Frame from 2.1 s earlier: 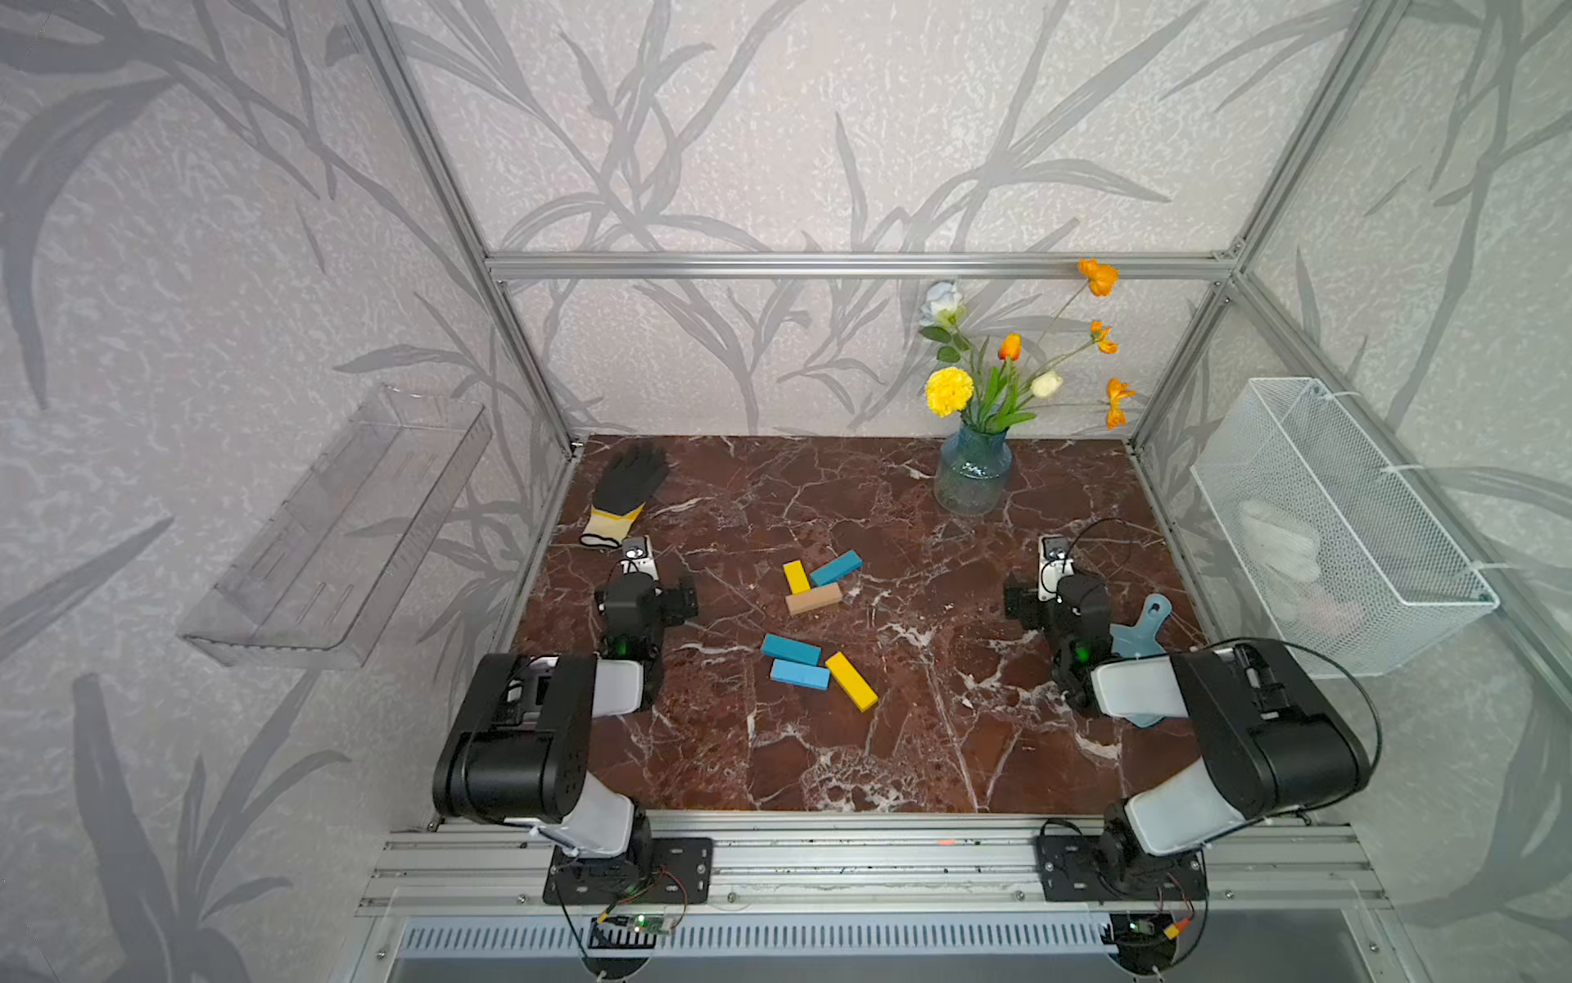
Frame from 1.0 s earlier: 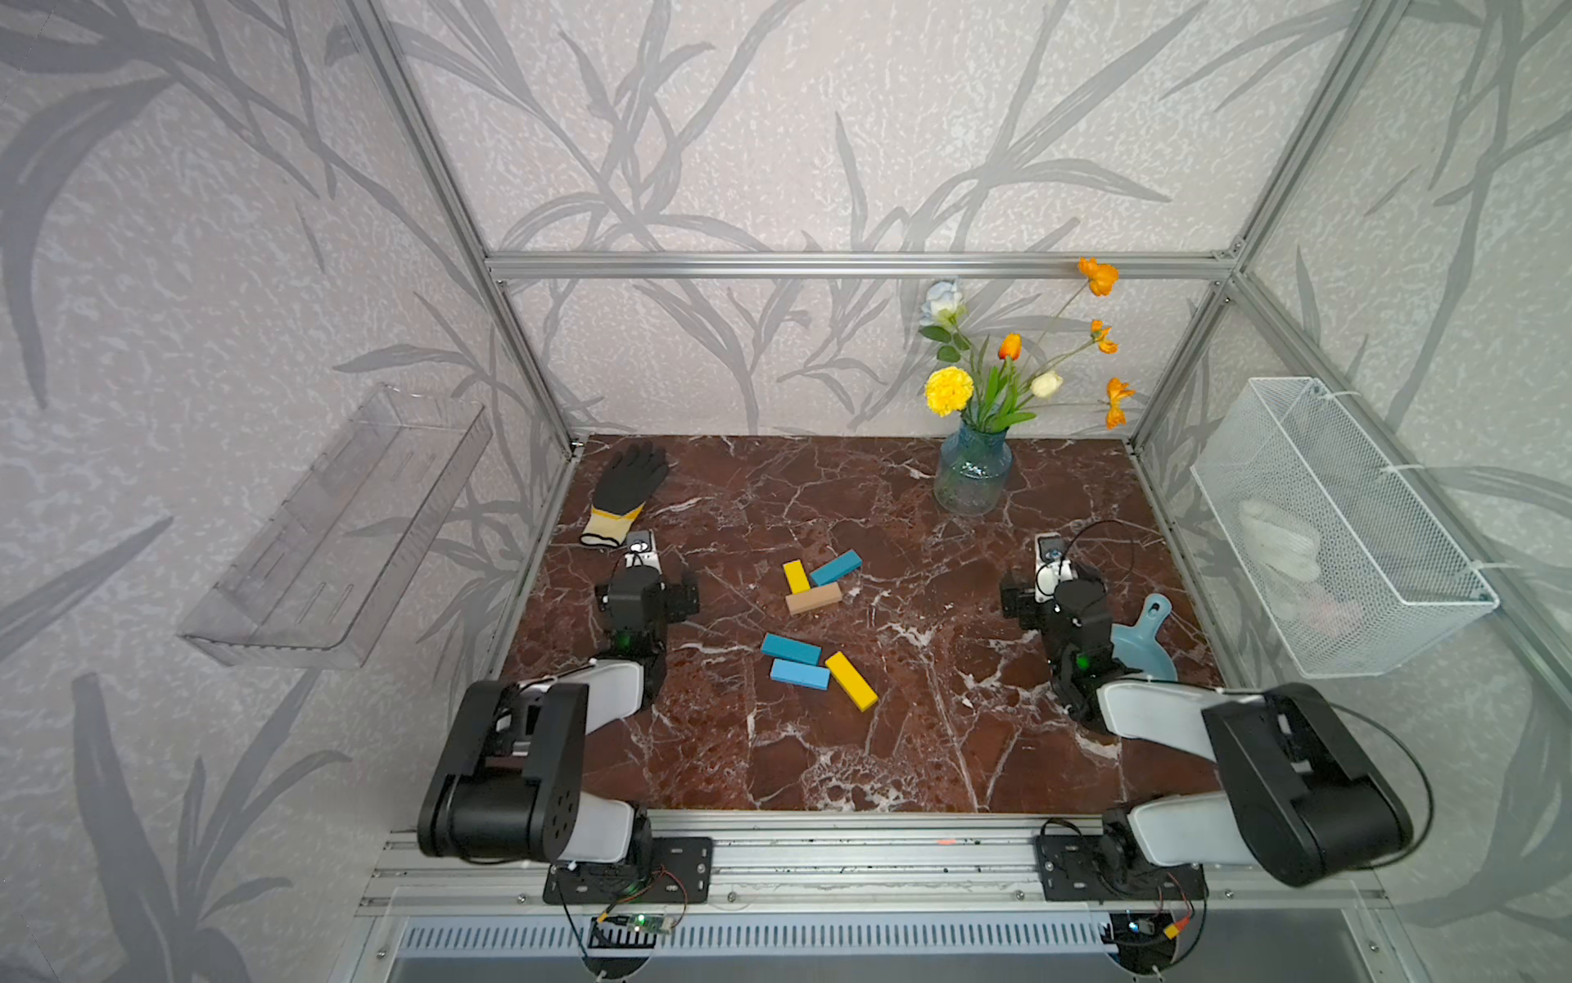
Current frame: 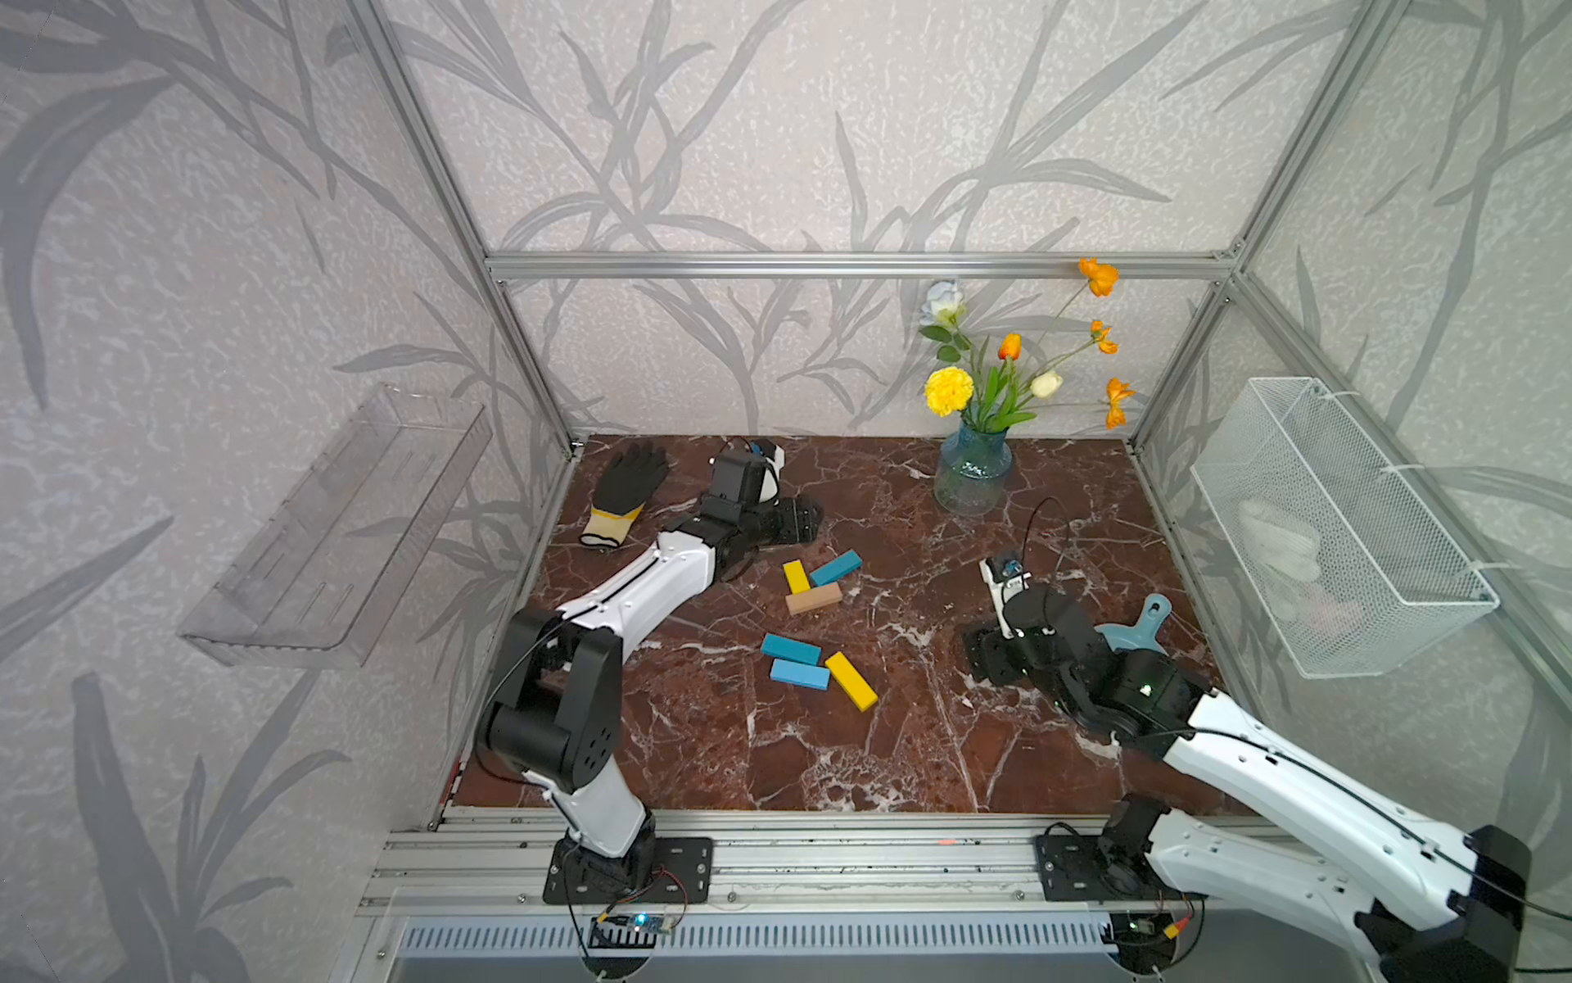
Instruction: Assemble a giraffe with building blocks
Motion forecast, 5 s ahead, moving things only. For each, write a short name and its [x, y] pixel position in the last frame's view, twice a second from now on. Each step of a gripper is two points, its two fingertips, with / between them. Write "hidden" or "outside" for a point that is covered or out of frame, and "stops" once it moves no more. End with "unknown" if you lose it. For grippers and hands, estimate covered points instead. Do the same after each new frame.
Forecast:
robot's left gripper: [778, 516]/[820, 513] [763, 606]/[801, 600] [773, 551]/[811, 546] [784, 552]/[819, 564] [791, 565]/[826, 583] [797, 585]/[833, 610] [790, 575]/[822, 600] [803, 583]/[833, 606] [798, 584]/[829, 596] [841, 474]/[873, 476] [831, 515]/[862, 513]
robot's right gripper: [960, 629]/[1015, 608] [965, 670]/[1018, 648] [956, 672]/[1008, 651] [948, 679]/[999, 657] [941, 687]/[992, 665] [948, 691]/[1000, 671] [956, 694]/[1008, 677] [959, 700]/[1011, 683] [959, 701]/[1011, 684] [956, 695]/[1008, 679] [947, 687]/[998, 671]

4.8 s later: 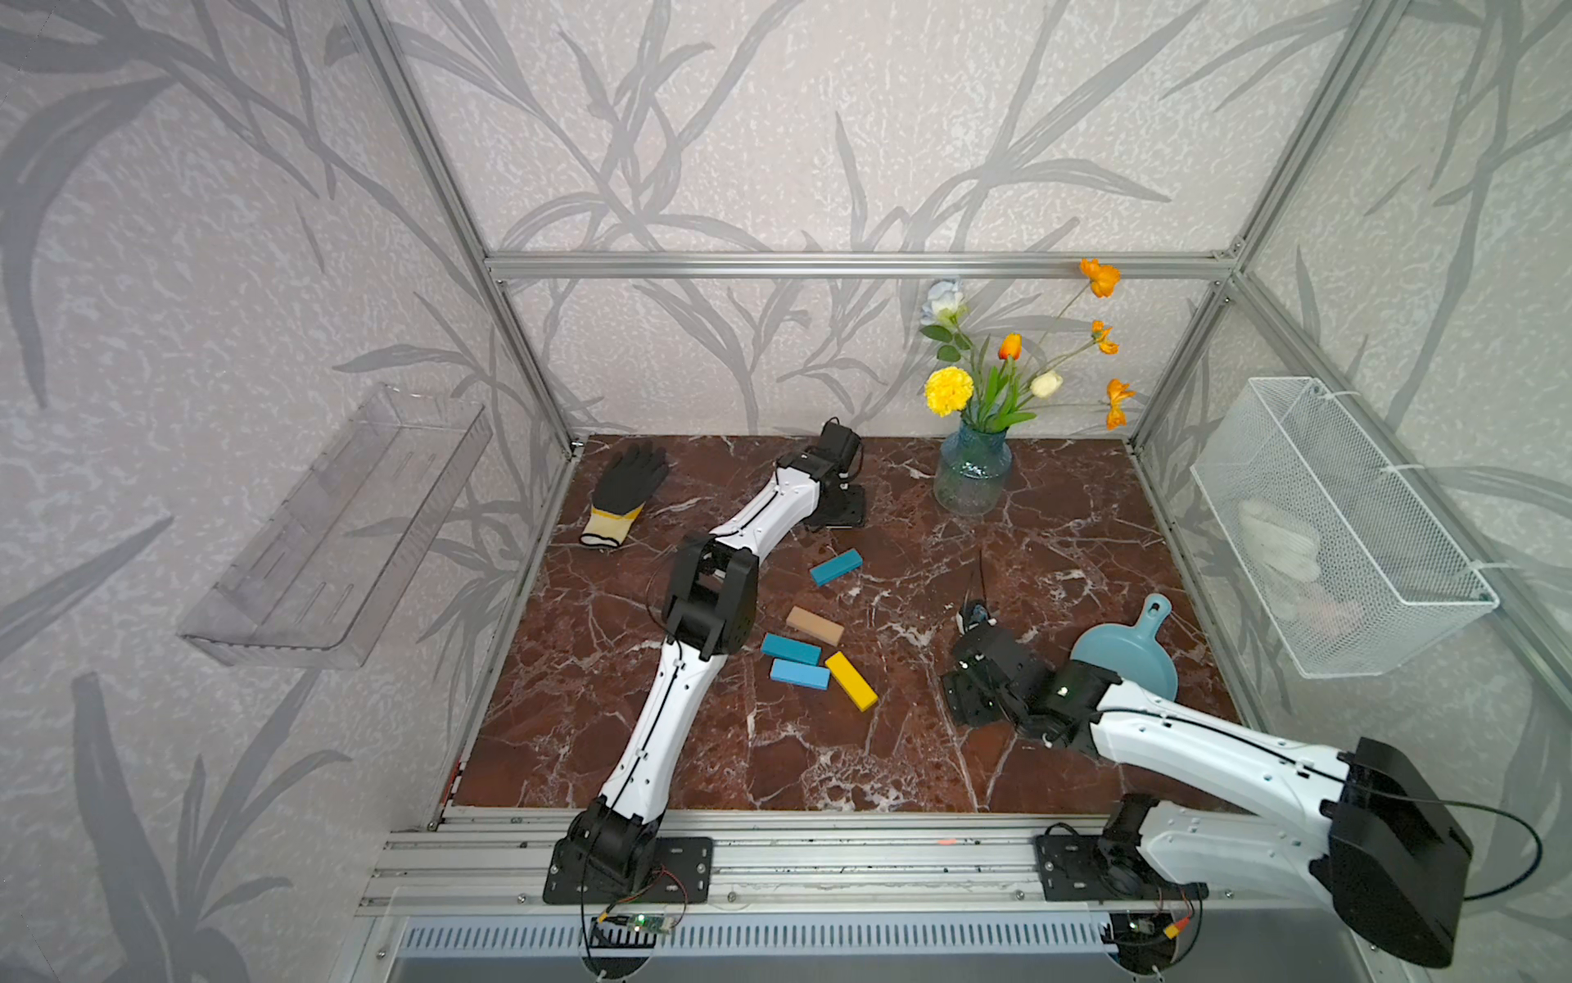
robot's left gripper: [831, 515]/[862, 515] [836, 521]/[868, 520] [833, 527]/[865, 527] [837, 531]/[869, 529] [846, 532]/[879, 530] [849, 533]/[885, 531] [851, 534]/[891, 531] [801, 506]/[846, 503] [781, 599]/[819, 591] [707, 591]/[751, 578] [707, 601]/[752, 590]
robot's right gripper: [948, 686]/[1000, 670] [944, 686]/[996, 671] [944, 684]/[995, 669] [945, 681]/[997, 667] [948, 684]/[1000, 671] [950, 686]/[1002, 673] [953, 687]/[1005, 675] [940, 691]/[990, 676] [832, 590]/[880, 581] [820, 574]/[863, 595] [814, 556]/[844, 584]

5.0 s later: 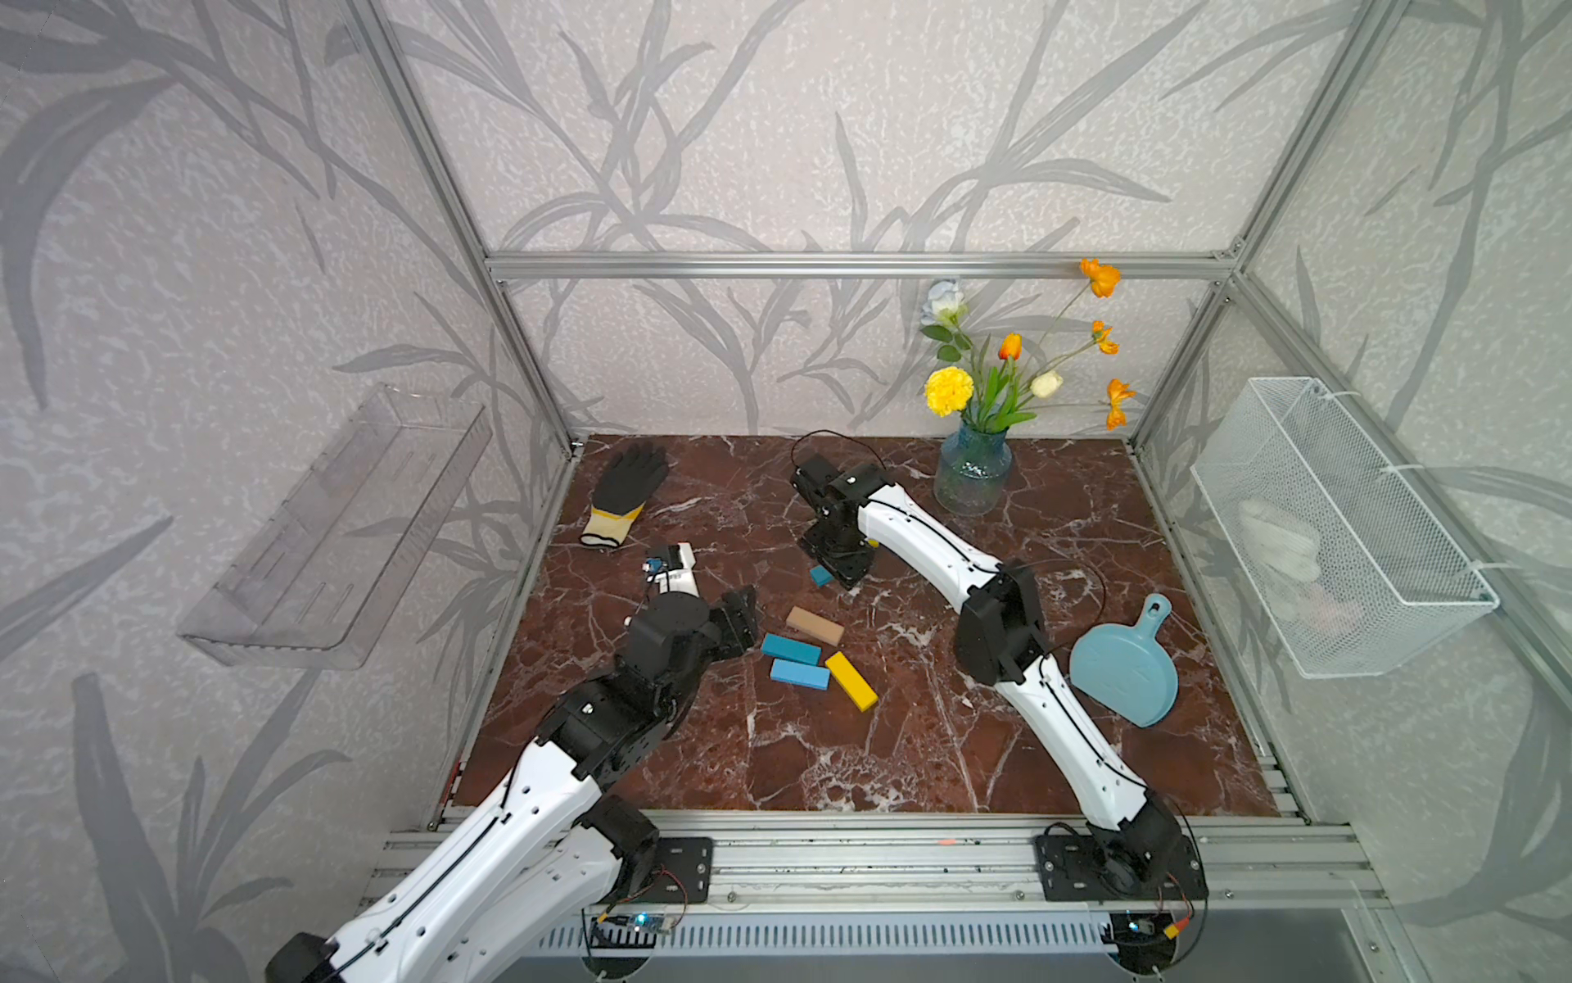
teal block: [835, 568] [839, 572] [855, 586] [870, 600] [891, 615] [888, 608] [876, 588] [875, 581] stops
robot's right gripper: [816, 557]/[844, 584] [826, 558]/[850, 585] [818, 556]/[836, 578] [846, 594]/[864, 609] [873, 610]/[903, 619] [879, 606]/[894, 607] [863, 582]/[879, 582] stops

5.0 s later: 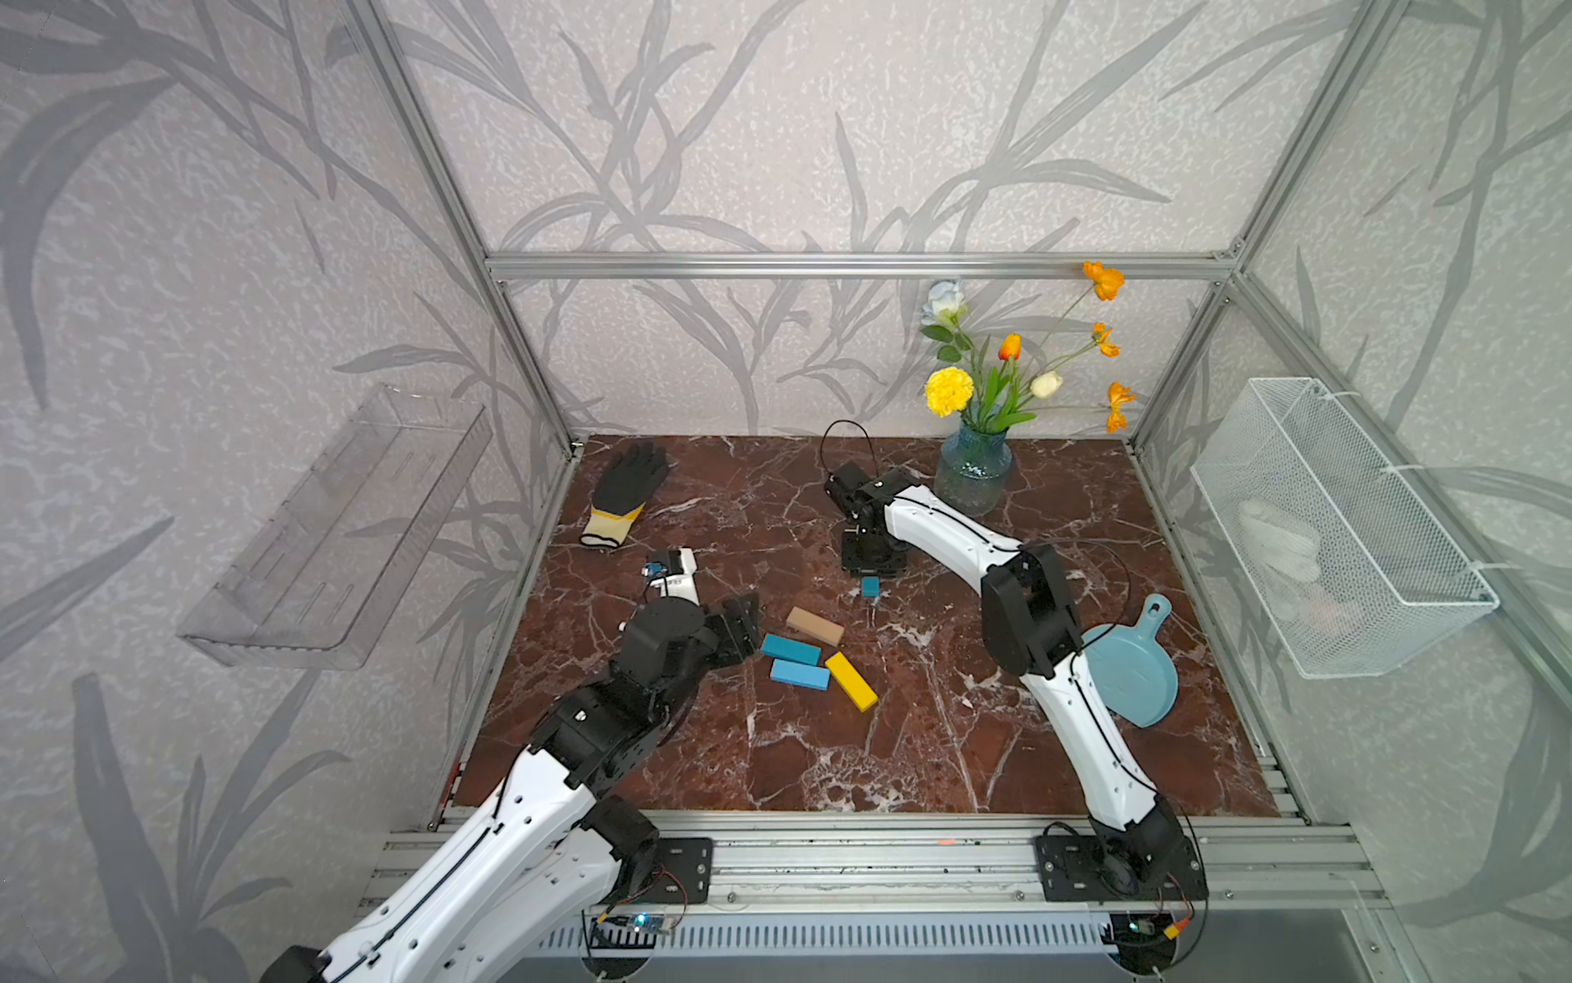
robot's left gripper: [712, 608]/[756, 598] [712, 607]/[757, 598] [711, 607]/[757, 597] [712, 606]/[757, 597] [723, 604]/[769, 595] [749, 587]/[794, 578] stops
robot's right gripper: [861, 574]/[878, 574] [861, 574]/[878, 574] [862, 569]/[879, 570] [862, 567]/[884, 567] [838, 566]/[881, 562] [837, 537]/[889, 527] [839, 535]/[885, 528] stops

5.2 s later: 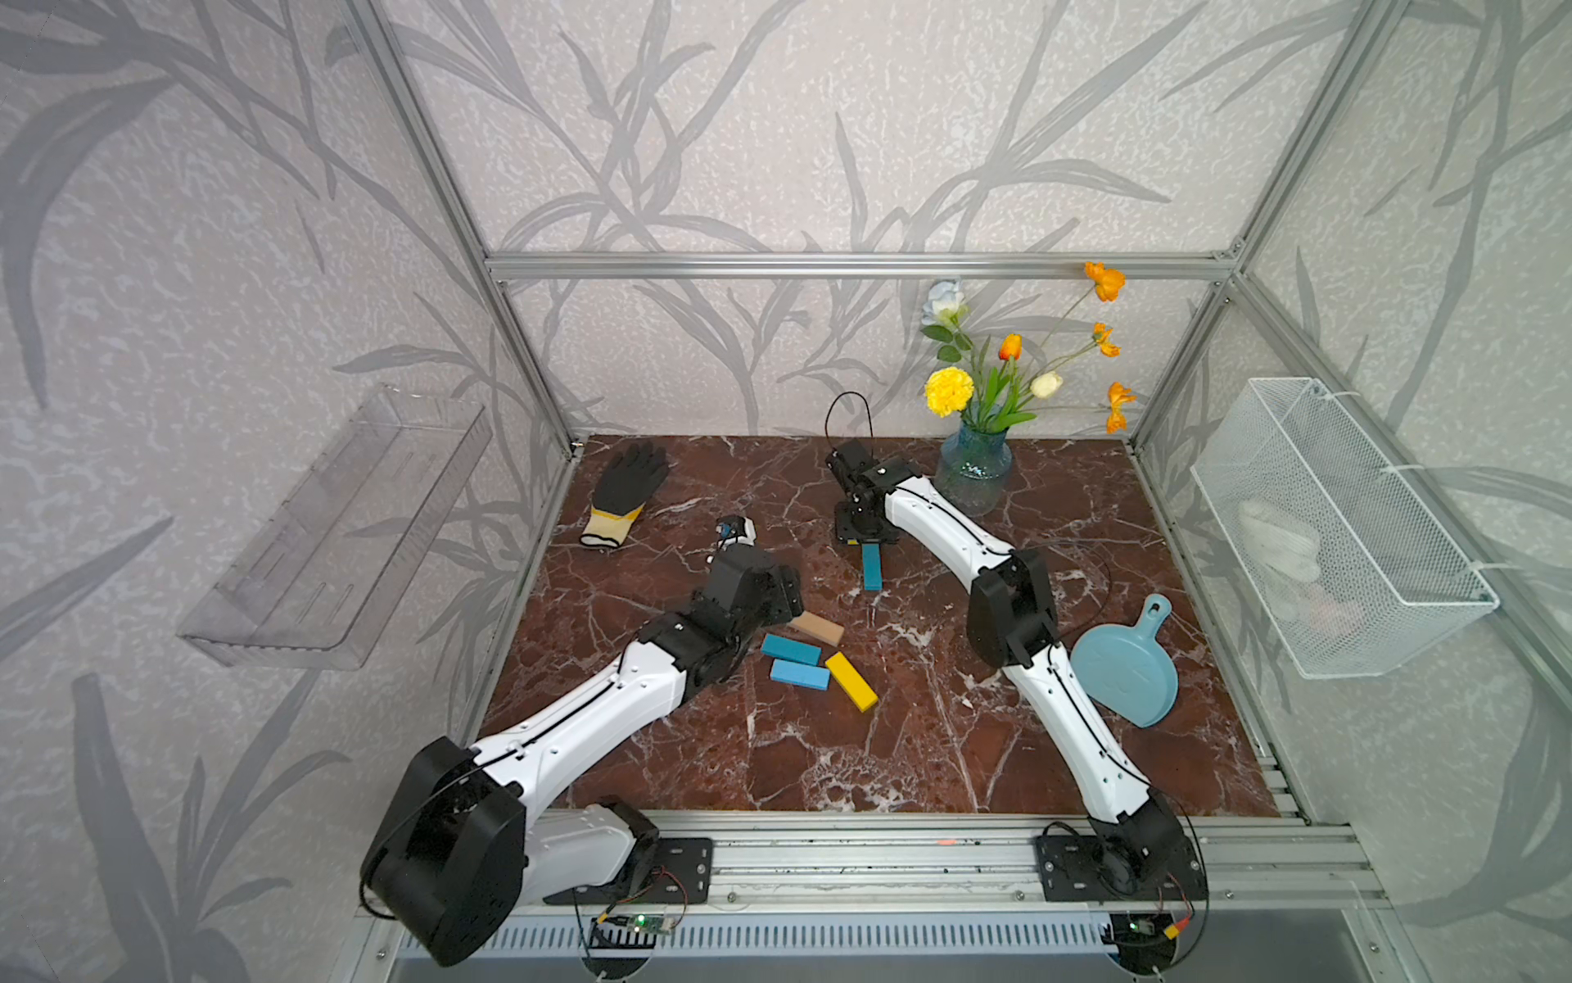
long yellow block: [850, 681] [850, 681] [850, 681] [850, 681] [850, 681] [850, 681] hidden [879, 678] [879, 659] [870, 639] [872, 630]
robot's left gripper: [753, 584]/[797, 575] [753, 583]/[797, 574] [751, 587]/[796, 578] [746, 590]/[790, 581] [762, 610]/[799, 603] [753, 633]/[790, 626] [744, 636]/[782, 629] stops
robot's right gripper: [843, 535]/[876, 535] [836, 535]/[876, 535] [840, 530]/[885, 531] [870, 522]/[922, 524] [895, 627]/[932, 626] [854, 691]/[890, 665] [833, 697]/[864, 673] [862, 671]/[879, 665] [871, 648]/[889, 645] [859, 628]/[877, 627] [863, 618]/[881, 618]

